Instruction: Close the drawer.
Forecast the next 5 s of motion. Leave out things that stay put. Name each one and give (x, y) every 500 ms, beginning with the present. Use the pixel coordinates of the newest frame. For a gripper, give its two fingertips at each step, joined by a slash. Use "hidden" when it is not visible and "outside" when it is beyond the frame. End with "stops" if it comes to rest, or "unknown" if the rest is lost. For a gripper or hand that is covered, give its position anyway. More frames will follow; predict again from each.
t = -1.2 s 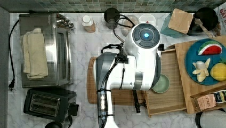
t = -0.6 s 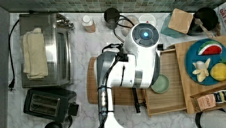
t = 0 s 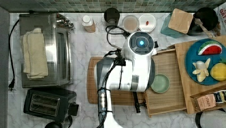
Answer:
wooden drawer with black handle: (162, 82) (162, 82) (162, 82) (162, 82) (162, 82) (162, 82) (162, 82) (162, 82) (163, 82) (166, 81) (172, 80)
small green bowl: (160, 83) (160, 83) (160, 83) (160, 83) (160, 83) (160, 83) (160, 83) (160, 83) (161, 83) (163, 83) (171, 81)
gripper: (128, 61)/(126, 59) (125, 71)/(122, 71) (120, 74)/(117, 74) (116, 69)/(113, 70) (117, 71)/(114, 72) (117, 74)/(115, 75) (120, 85)/(117, 85) (124, 87)/(122, 87) (132, 86)/(129, 86) (133, 85)/(130, 85) (137, 84)/(135, 85)

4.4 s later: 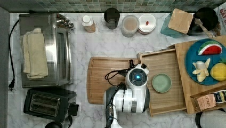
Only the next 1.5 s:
wooden drawer with black handle: (164, 82) (171, 80) (178, 79) (188, 77)
small green bowl: (162, 83) (169, 82) (176, 80) hidden
gripper: (133, 85)/(130, 86) (136, 85)/(133, 85) (144, 83)/(142, 83) (161, 78)/(158, 78)

